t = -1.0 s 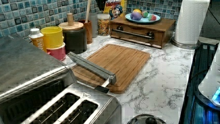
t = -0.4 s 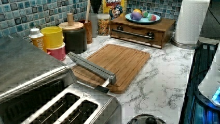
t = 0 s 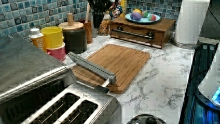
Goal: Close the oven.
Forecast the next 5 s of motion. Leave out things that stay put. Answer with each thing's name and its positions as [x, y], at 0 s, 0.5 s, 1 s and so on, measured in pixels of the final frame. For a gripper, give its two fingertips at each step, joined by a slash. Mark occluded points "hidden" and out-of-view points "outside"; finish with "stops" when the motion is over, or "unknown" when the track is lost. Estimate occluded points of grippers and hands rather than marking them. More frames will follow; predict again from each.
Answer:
toaster oven door with metal handle: [84, 74] [84, 74] [84, 74] [84, 74] [84, 74] [84, 74] [84, 74] [84, 74] [82, 71] [79, 67] [72, 63]
black robot gripper: [97, 28]/[96, 27] [101, 42]/[99, 41] [102, 55]/[101, 54] [100, 66]/[99, 64] [98, 67]/[96, 65] [95, 65]/[93, 64] [94, 65]/[93, 64] [94, 65]/[93, 64] [91, 61]/[90, 59] [86, 55]/[84, 54] [71, 51]/[70, 49]

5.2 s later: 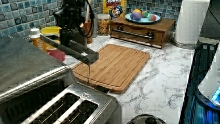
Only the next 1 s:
toaster oven door with metal handle: [69, 62] [59, 61] [57, 61]
black robot gripper: [66, 49]/[64, 48] [51, 41]/[49, 40] [46, 31]/[44, 30]

